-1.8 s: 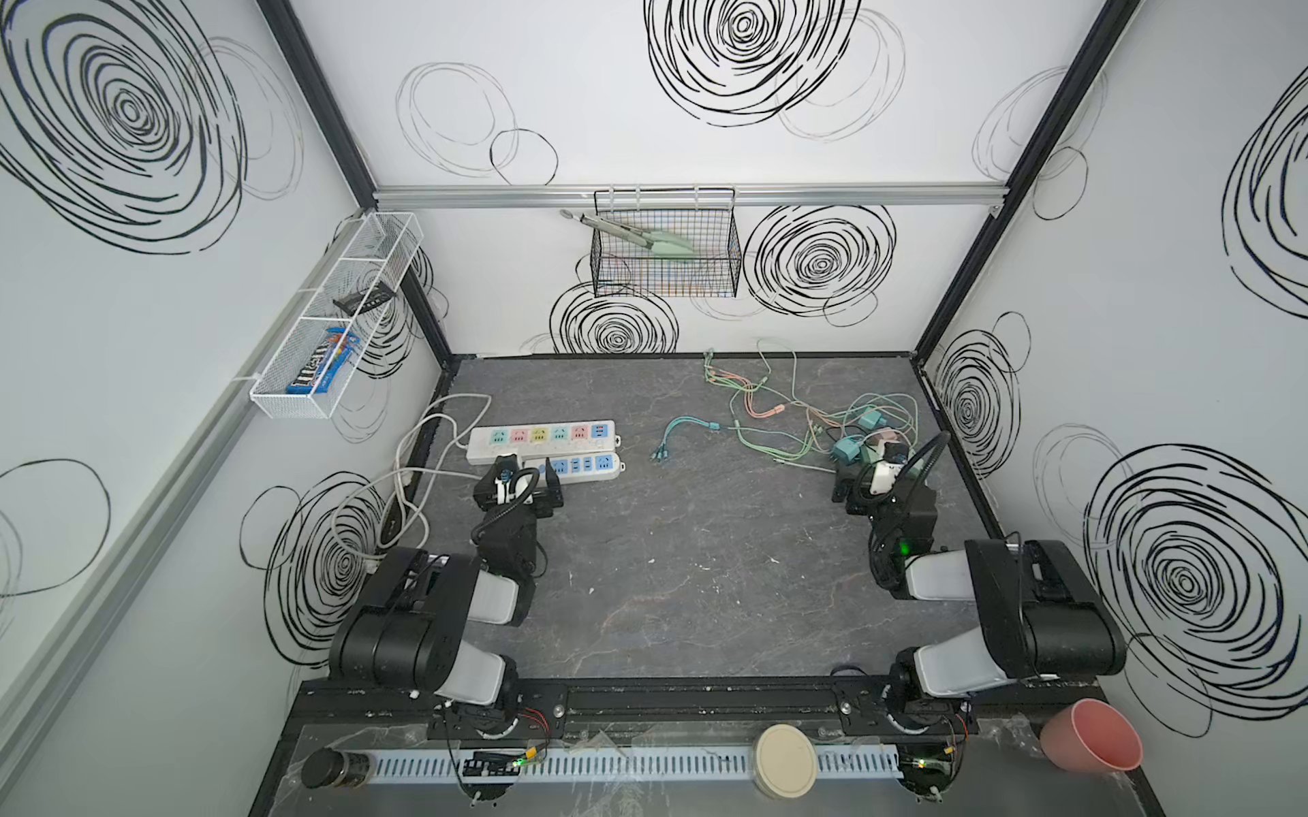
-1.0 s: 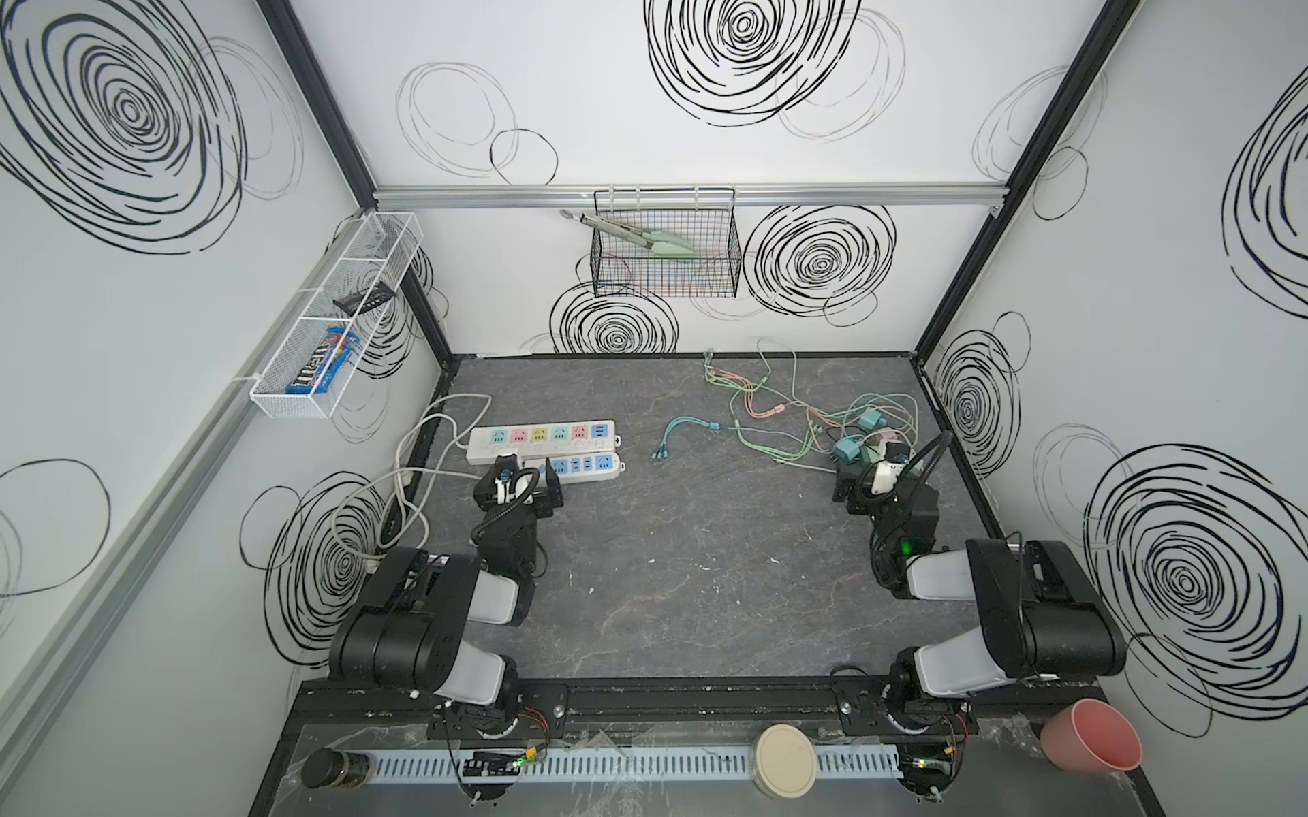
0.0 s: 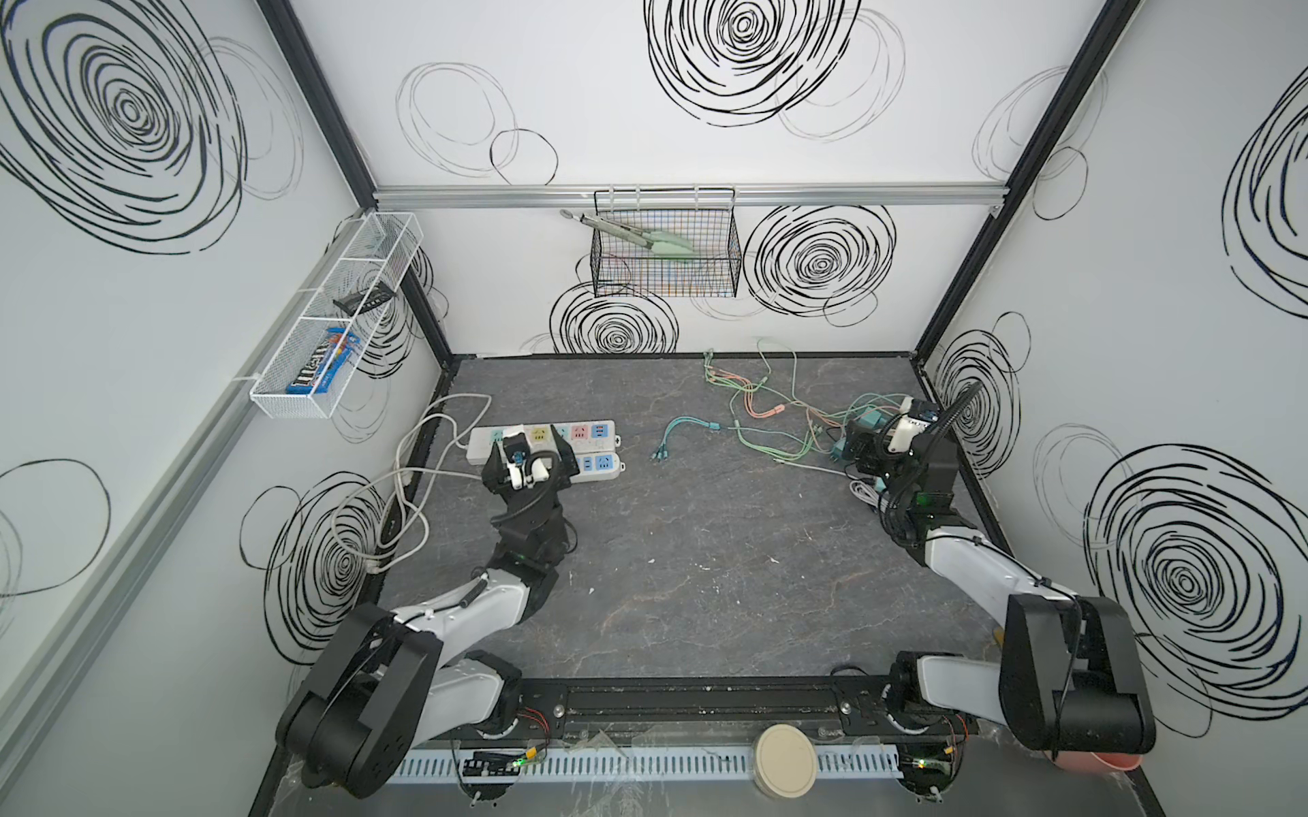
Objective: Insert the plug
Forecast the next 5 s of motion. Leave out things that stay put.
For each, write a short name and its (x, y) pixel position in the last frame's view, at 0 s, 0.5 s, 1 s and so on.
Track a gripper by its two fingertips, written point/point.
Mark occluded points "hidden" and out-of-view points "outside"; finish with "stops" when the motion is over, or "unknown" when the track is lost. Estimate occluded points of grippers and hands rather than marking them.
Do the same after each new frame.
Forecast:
long power strip with coloured sockets: (544, 441) (544, 441) (544, 441) (544, 441) (564, 444) (594, 450) (635, 461) (636, 462) (636, 462) (638, 466) (654, 499)
short power strip with blue sockets: (572, 470) (572, 470) (572, 470) (572, 470) (578, 474) (593, 486) (634, 523) (636, 525) (636, 525) (636, 525) (645, 548)
left gripper: (497, 439)/(554, 427) (529, 407)/(564, 406) (504, 405)/(532, 401) (467, 418)/(491, 408) (490, 433)/(508, 421) (532, 454)/(546, 439) (586, 493)/(598, 475) (632, 451)/(651, 442) (648, 445)/(670, 441) (656, 431)/(679, 425) (685, 479)/(705, 466)
right gripper: (846, 429)/(877, 415) (804, 446)/(829, 433) (775, 451)/(802, 437) (771, 443)/(795, 429) (774, 440)/(797, 426) (774, 442)/(796, 428) (761, 455)/(783, 439) (752, 459)/(776, 444) (760, 464)/(783, 449) stops

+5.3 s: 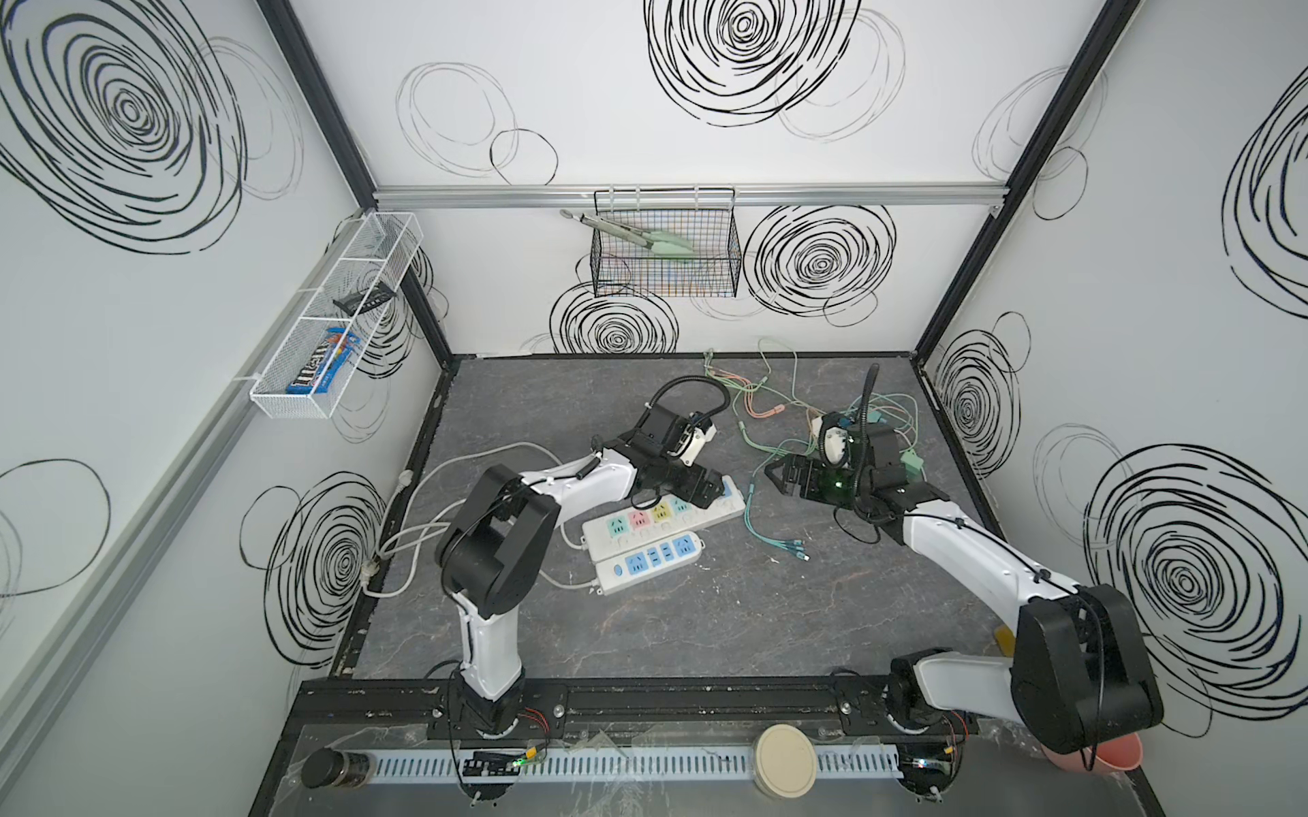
long power strip with coloured sockets: (664, 519) (664, 519) (664, 519) (664, 519) (673, 524) (689, 518) (697, 509) stops
left gripper: (703, 509)/(721, 490) (683, 485)/(701, 460) (617, 519)/(634, 507) (597, 558)/(615, 543) (617, 556)/(632, 538) (635, 543)/(649, 525) (646, 527)/(660, 509) (644, 511)/(658, 492) stops
right gripper: (764, 472)/(785, 455) (758, 469)/(780, 455) (740, 476)/(760, 460) (701, 490)/(717, 472) (709, 504)/(724, 486) (724, 507)/(739, 489) (736, 502)/(750, 484) (816, 447)/(830, 431) (852, 449)/(864, 433) (834, 433)/(840, 425) (779, 353)/(783, 347)

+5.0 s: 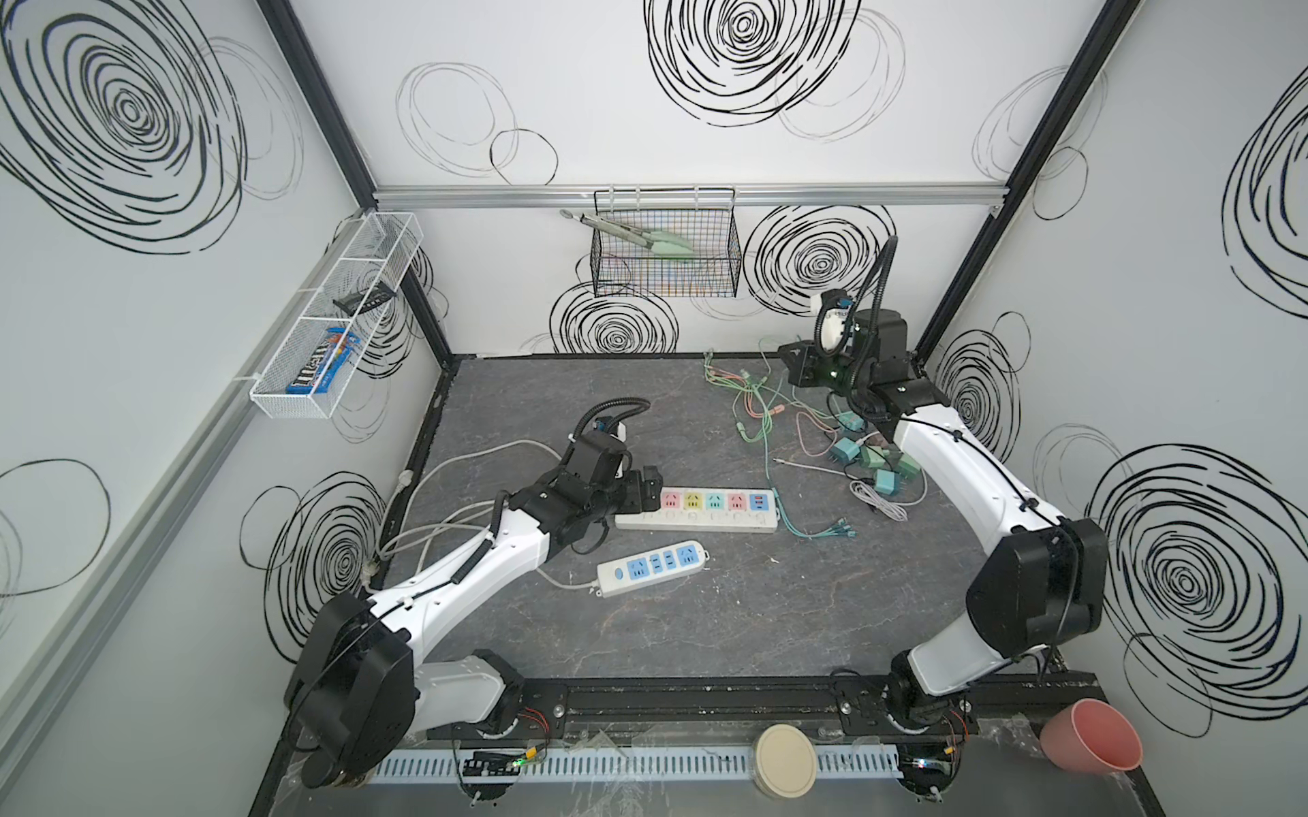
teal charger plug: (850, 421) (806, 423) (771, 425) (721, 470) (746, 441) (606, 508) (609, 531) hidden hidden hidden hidden
pink charger plug: (877, 435) (854, 427) (832, 433) (830, 433) (830, 433) hidden hidden hidden (830, 433) stops
left gripper: (646, 511)/(662, 490) (656, 513)/(671, 490) (672, 515)/(689, 482) (693, 515)/(709, 482) (691, 496)/(701, 466) (619, 435)/(624, 399) (609, 500)/(621, 486) (650, 545)/(664, 523) (666, 551)/(685, 529) stops
right gripper: (779, 353)/(783, 347) (765, 299)/(769, 293) (752, 280)/(756, 274) (781, 335)/(787, 329) (726, 300)/(732, 294) (651, 304)/(657, 296) (705, 404)/(711, 396) (732, 390)/(738, 382) (719, 359)/(723, 353) stops

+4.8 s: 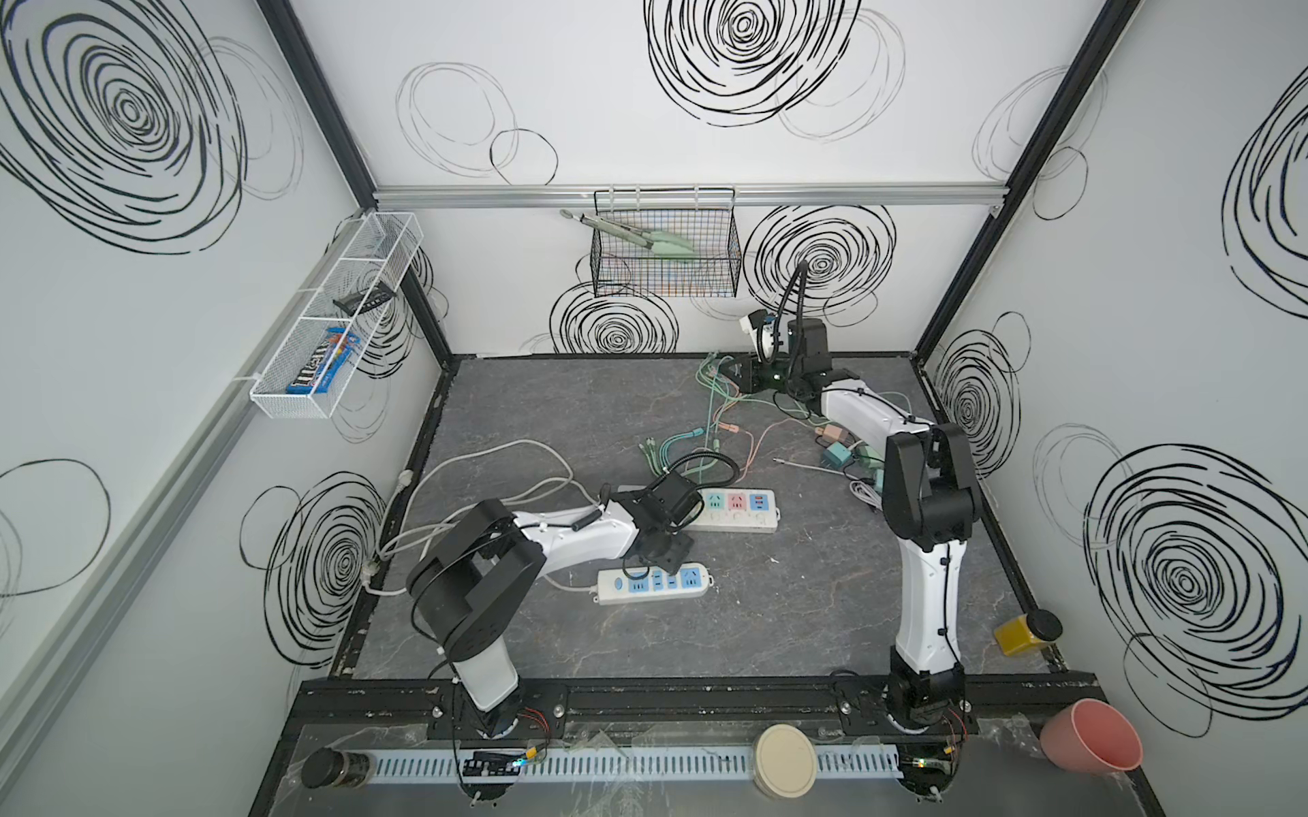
teal charger plug: hidden hidden (501, 313) (436, 311) hidden hidden hidden hidden hidden hidden hidden
left gripper: (672, 570)/(691, 545) (661, 549)/(677, 524) (523, 353)/(533, 340) (452, 335)/(462, 323) (526, 407)/(537, 396) (599, 468)/(611, 455) (657, 488)/(669, 473) (682, 493)/(694, 478) (684, 490)/(696, 477) (685, 490)/(697, 478) (669, 487)/(683, 475)
right gripper: (717, 370)/(721, 364) (719, 356)/(723, 350) (624, 254)/(630, 248) (573, 295)/(581, 287) (656, 358)/(672, 347) (717, 431)/(738, 417) (726, 443)/(745, 430) (726, 462)/(742, 447) (710, 478)/(722, 462) (697, 479)/(707, 463) (686, 475)/(695, 461)

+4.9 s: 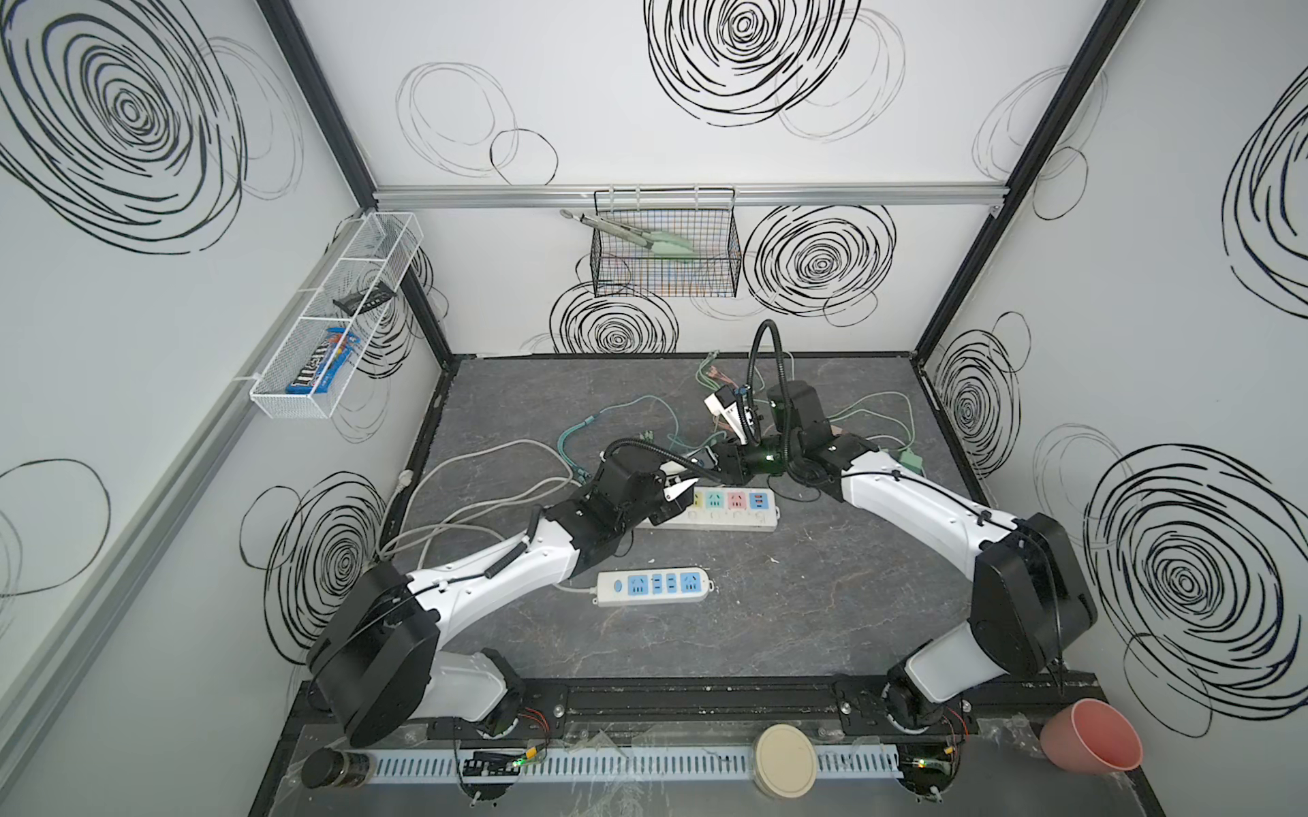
left gripper: (685, 490)/(697, 478) (607, 476)/(629, 463) (551, 481)/(578, 471) (534, 486)/(562, 479) (535, 486)/(564, 480) (535, 486)/(564, 480) (535, 486)/(564, 480) (536, 485)/(565, 479) (538, 484)/(567, 478) (542, 481)/(570, 474) (563, 471)/(589, 461)
right gripper: (693, 474)/(701, 460) (661, 482)/(670, 468) (644, 485)/(656, 474) (638, 489)/(652, 478) (639, 491)/(653, 481) (641, 493)/(655, 484) (642, 494)/(656, 486) (642, 495)/(657, 487) (645, 502)/(657, 488) (663, 515)/(667, 489) (702, 478)/(731, 491)

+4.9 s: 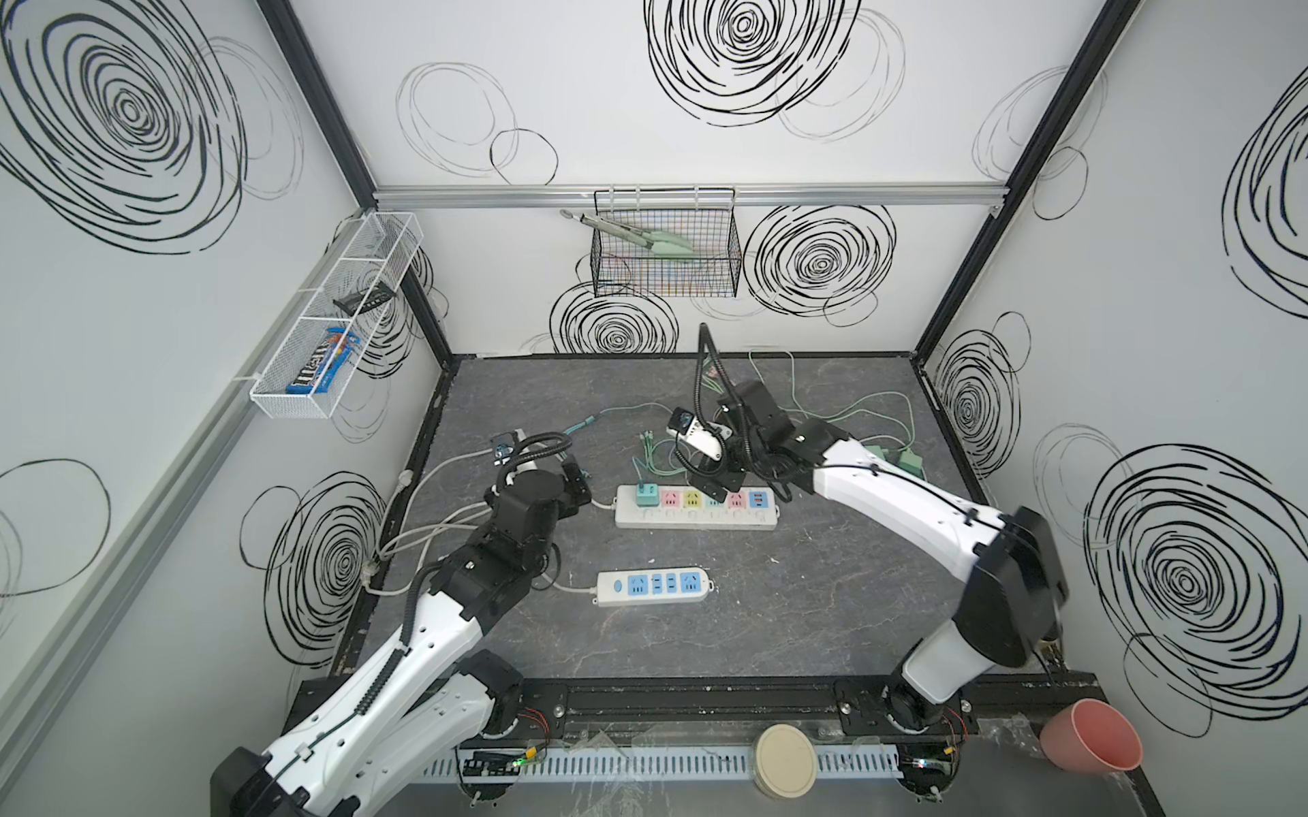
pink charger plug: hidden hidden hidden hidden hidden (738, 466) (721, 460) (722, 482) (743, 527) (756, 554) (756, 554)
left gripper: (550, 470)/(576, 460) (617, 477)/(640, 469) (652, 480)/(673, 471) (632, 477)/(651, 467) (615, 478)/(632, 466) (616, 480)/(633, 468) (618, 484)/(635, 472) (631, 493)/(649, 482) (652, 505)/(671, 495) (672, 516)/(693, 507) (688, 526)/(725, 530)
right gripper: (691, 484)/(721, 500) (748, 456)/(771, 453) (763, 442)/(781, 427) (734, 450)/(749, 435) (737, 438)/(746, 429) (740, 419)/(746, 413) (721, 447)/(727, 440) (718, 464)/(728, 453) (735, 457)/(752, 443) (755, 459)/(775, 443) (778, 470)/(798, 455)

